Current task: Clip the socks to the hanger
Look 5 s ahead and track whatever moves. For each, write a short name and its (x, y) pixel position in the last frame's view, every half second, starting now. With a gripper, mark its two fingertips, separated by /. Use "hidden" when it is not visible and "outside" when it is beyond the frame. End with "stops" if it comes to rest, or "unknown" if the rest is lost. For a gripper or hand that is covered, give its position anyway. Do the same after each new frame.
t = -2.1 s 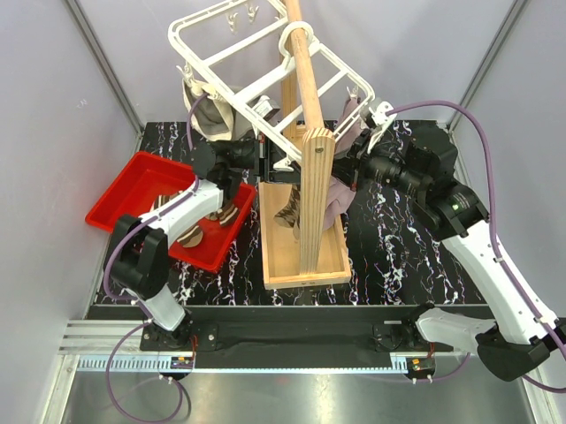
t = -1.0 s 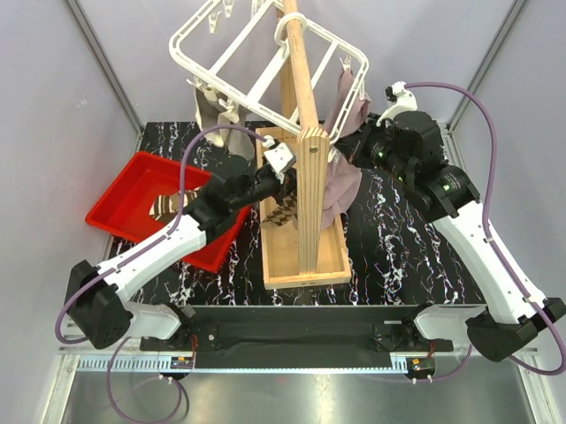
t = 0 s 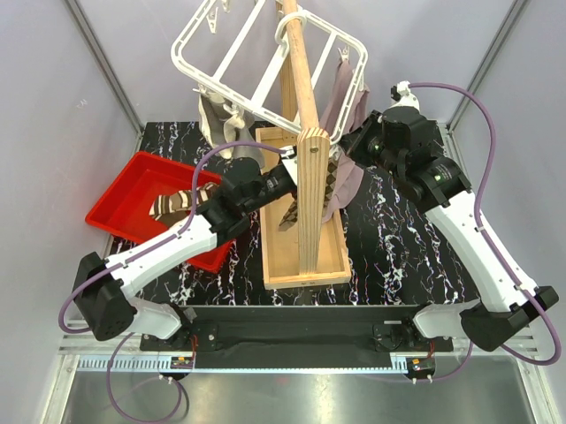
white clip hanger: (269, 60) (268, 61) (268, 63) (269, 66) (270, 67) (271, 68) (277, 67) (284, 67) stops
brown checkered sock: (311, 194) (314, 198) (319, 195) (326, 190) (333, 194) (329, 196) (344, 190) stops
grey and cream sock: (215, 125) (204, 136) (201, 138) (202, 136) (207, 133) (205, 131) (220, 146) (232, 147) stops
grey and cream sock: (242, 139) (233, 145) (228, 144) (226, 141) (229, 138) (228, 138) (249, 155) (266, 157) stops
robot's left gripper: (325, 162)/(325, 162) (325, 159)/(325, 159) (297, 152)/(322, 178) (251, 177)/(283, 185) (273, 153)/(294, 171) (305, 145)/(313, 159) (338, 146)/(339, 152) (351, 150)/(352, 155) (347, 146)/(352, 158) (328, 156)/(338, 176) (341, 153)/(342, 155)
robot's right gripper: (343, 141)/(343, 141) (334, 142)/(348, 148) (332, 148)/(357, 155) (332, 149)/(358, 151) (330, 155)/(355, 152) (333, 160)/(358, 153) (344, 169)/(368, 161) (347, 150)/(359, 148) (348, 143)/(348, 143) (344, 145)/(344, 145) (336, 146)/(351, 146)

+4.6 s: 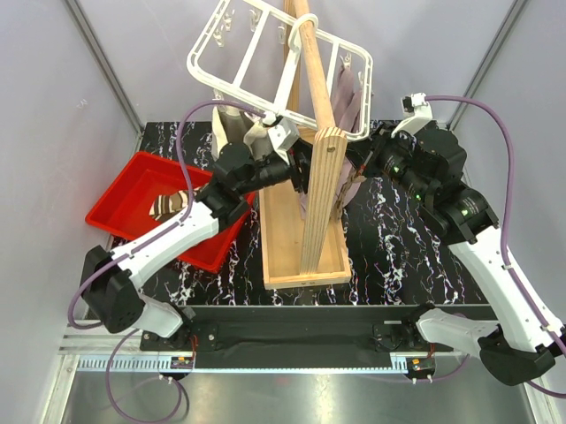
brown striped sock: (202, 205) (202, 205) (202, 205) (202, 205) (202, 205) (202, 205) (202, 205) (202, 205) (211, 210) (226, 218) (241, 226)
grey and cream sock: (230, 143) (234, 148) (227, 142) (216, 145) (235, 150) (252, 151) (248, 150) (240, 151) (240, 151) (243, 152) (247, 153)
grey and cream sock: (258, 153) (265, 159) (255, 150) (239, 150) (261, 156) (280, 159) (275, 160) (272, 159) (274, 158) (278, 159) (281, 161)
robot's left gripper: (333, 154)/(340, 169) (340, 151)/(342, 154) (340, 154)/(342, 157) (298, 155)/(313, 168) (195, 185)/(213, 179) (176, 192)/(187, 171) (181, 198)/(184, 180) (183, 205)/(185, 191) (181, 194)/(181, 194) (183, 174)/(183, 174) (243, 184)/(243, 185)
robot's right gripper: (344, 145)/(344, 145) (332, 148)/(352, 148) (328, 146)/(341, 145) (338, 141)/(339, 141) (339, 141)/(340, 141) (340, 144)/(340, 144) (341, 144)/(341, 144) (341, 146)/(341, 146) (340, 147)/(340, 147) stops

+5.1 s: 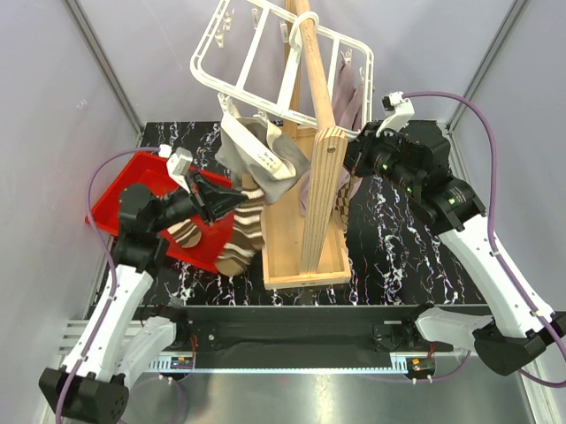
brown checkered sock: (345, 189) (348, 184) (346, 194) (348, 190) (350, 185) (349, 179) (348, 181) (345, 181) (347, 180) (349, 180) (358, 191)
brown striped sock: (244, 228) (253, 230) (299, 202) (301, 201) (302, 202) (301, 203) (302, 204) (302, 205) (304, 204) (303, 209) (300, 212)
grey and cream sock: (248, 154) (221, 140) (225, 140) (231, 144) (237, 148) (239, 148) (237, 148) (235, 148) (240, 150) (241, 149) (235, 143)
grey and cream sock: (282, 161) (247, 151) (250, 147) (259, 150) (267, 154) (269, 154) (268, 154) (267, 154) (270, 156) (272, 156) (261, 151)
mauve sock: (328, 141) (330, 143) (338, 141) (333, 133) (329, 125) (326, 122) (326, 122) (326, 122) (324, 122) (325, 124) (330, 130)
mauve sock: (349, 148) (349, 150) (353, 150) (350, 144) (348, 138) (348, 134) (349, 134) (349, 133) (347, 133) (347, 134) (349, 141)
robot's left gripper: (247, 195)/(247, 195) (264, 204)/(264, 204) (302, 183)/(302, 183) (317, 183)/(317, 183) (320, 172)/(320, 172) (321, 173)/(321, 173) (323, 177)/(323, 177) (325, 176)/(326, 176) (325, 176)/(325, 176) (333, 183)/(333, 183) (315, 180)/(315, 180)
robot's right gripper: (335, 150)/(335, 150) (332, 151)/(333, 151) (335, 148)/(335, 148) (350, 144)/(351, 145) (347, 146)/(348, 146) (346, 145)/(347, 145) (345, 146)/(345, 146) (341, 148)/(341, 148) (342, 147)/(343, 147) (344, 146)/(344, 146) (350, 147)/(350, 147)

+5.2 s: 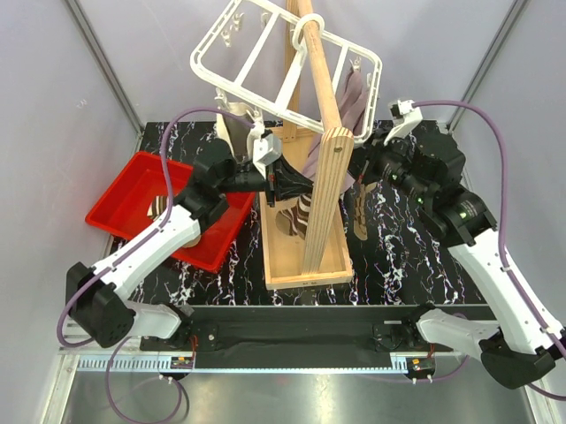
brown checkered sock: (362, 197) (341, 187) (344, 181) (349, 171) (350, 176) (352, 183) (355, 190) (364, 180) (369, 172) (377, 156) (370, 153)
brown striped sock: (299, 212) (304, 210) (305, 206) (305, 200) (305, 197) (314, 192) (332, 185) (350, 183) (361, 184) (362, 173) (369, 164)
grey and cream sock: (231, 140) (228, 137) (240, 143) (249, 150) (247, 150) (245, 149) (242, 147) (245, 155) (257, 167) (263, 169) (270, 167)
grey and cream sock: (254, 148) (252, 147) (265, 150) (275, 153) (275, 154) (273, 153) (270, 153) (273, 163) (288, 171) (294, 169) (300, 167)
mauve sock: (350, 145) (351, 146) (351, 141) (350, 135) (350, 133) (349, 135) (347, 139) (343, 142) stops
robot's left gripper: (317, 187)/(317, 188) (322, 183)/(322, 183) (332, 185)/(332, 185) (328, 177)/(328, 178) (323, 171)/(323, 171) (326, 168)/(326, 168) (323, 160)/(331, 175) (264, 164)/(294, 188) (197, 136)/(233, 142) (198, 122)/(223, 121) (208, 69)/(232, 90)
robot's right gripper: (338, 154)/(338, 154) (336, 153)/(336, 153) (348, 143)/(348, 143) (351, 144)/(351, 144) (347, 145)/(347, 145) (343, 147)/(343, 148) (331, 151)/(352, 157) (341, 145)/(363, 150) (365, 144)/(397, 149) (366, 133)/(400, 139) (358, 140)/(390, 143)

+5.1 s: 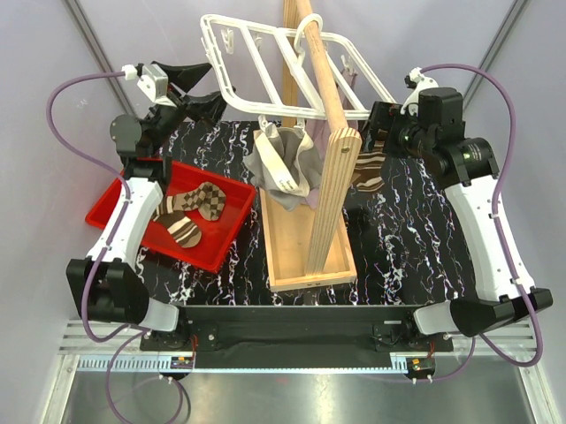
white clip hanger: (296, 69) (294, 68) (297, 70) (299, 73) (308, 77) (321, 77) (327, 76) (318, 74) (320, 77) (340, 76) (349, 76)
brown checkered sock: (367, 154) (362, 169) (363, 173) (369, 173) (377, 129) (356, 69) (365, 68) (347, 63) (346, 70) (356, 68) (368, 60)
brown striped sock: (371, 162) (360, 181) (358, 179) (362, 175) (384, 137) (377, 83) (384, 76) (373, 68) (370, 70) (386, 67) (394, 63)
grey and cream sock: (272, 166) (262, 166) (259, 164) (269, 166) (321, 169) (376, 151) (384, 123) (379, 120) (376, 126) (383, 133) (396, 127)
grey and cream sock: (302, 166) (296, 166) (293, 165) (303, 165) (352, 164) (395, 142) (400, 119) (394, 116) (393, 119) (407, 121) (418, 116)
mauve sock: (325, 140) (325, 138) (324, 138) (322, 135) (311, 123) (283, 119) (275, 118) (270, 112) (267, 110) (289, 119) (293, 123)
mauve sock: (339, 141) (340, 141) (342, 141) (341, 139) (326, 127) (308, 137) (305, 136) (299, 132) (297, 132) (305, 137) (306, 138)
robot's left gripper: (209, 64)/(232, 85) (210, 66)/(235, 82) (218, 46)/(233, 56) (225, 63)/(230, 66) (249, 111)/(254, 115) (299, 149)/(303, 154) (318, 156)/(323, 160) (315, 153)/(320, 156) (319, 159)/(324, 163) (336, 166)/(339, 171) (342, 168)/(345, 172)
robot's right gripper: (358, 140)/(391, 143) (363, 145)/(395, 147) (363, 149)/(396, 151) (370, 158)/(403, 160) (386, 184)/(419, 186) (365, 180)/(376, 180) (341, 159)/(350, 154) (321, 145)/(330, 141) (336, 160)/(355, 155) (338, 175)/(356, 167) (336, 160)/(351, 152)

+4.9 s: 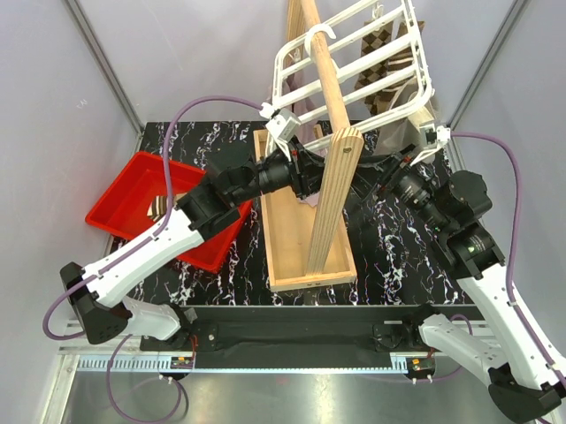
white clip hanger: (351, 77) (344, 74) (307, 90) (304, 90) (303, 90) (303, 90) (304, 90) (312, 89) (320, 81) (326, 77) (328, 74)
brown checkered sock: (374, 64) (352, 51) (371, 95) (361, 97) (357, 98) (357, 99) (361, 99) (356, 93) (349, 78) (346, 70) (344, 64)
brown striped sock: (400, 64) (379, 60) (386, 98) (378, 99) (375, 99) (376, 100) (379, 100) (374, 98) (373, 83) (372, 75) (369, 70)
grey and cream sock: (398, 129) (391, 122) (361, 163) (360, 158) (359, 157) (359, 160) (357, 159) (362, 157) (369, 154) (372, 136) (385, 130)
grey and cream sock: (421, 117) (409, 115) (378, 158) (375, 155) (373, 155) (374, 159) (372, 157) (378, 153) (394, 143) (394, 126) (402, 126)
mauve sock: (294, 124) (292, 120) (286, 125) (280, 123) (279, 123) (281, 125) (282, 125) (283, 124) (275, 117) (274, 113) (273, 110)
robot's left gripper: (340, 168)/(344, 172) (334, 168)/(338, 171) (281, 172)/(302, 185) (226, 167)/(247, 179) (258, 159)/(271, 187) (265, 131)/(273, 165) (271, 138)/(273, 153) (292, 147)/(294, 151) (307, 155)/(310, 159) (319, 158)/(322, 161) (323, 161)/(326, 164)
robot's right gripper: (338, 165)/(354, 158) (326, 152)/(340, 146) (323, 152)/(338, 147) (321, 147)/(339, 145) (321, 147)/(339, 144) (323, 151)/(341, 146) (324, 152)/(342, 147) (326, 160)/(346, 156) (356, 180)/(382, 177) (328, 170)/(347, 161) (320, 150)/(337, 141)

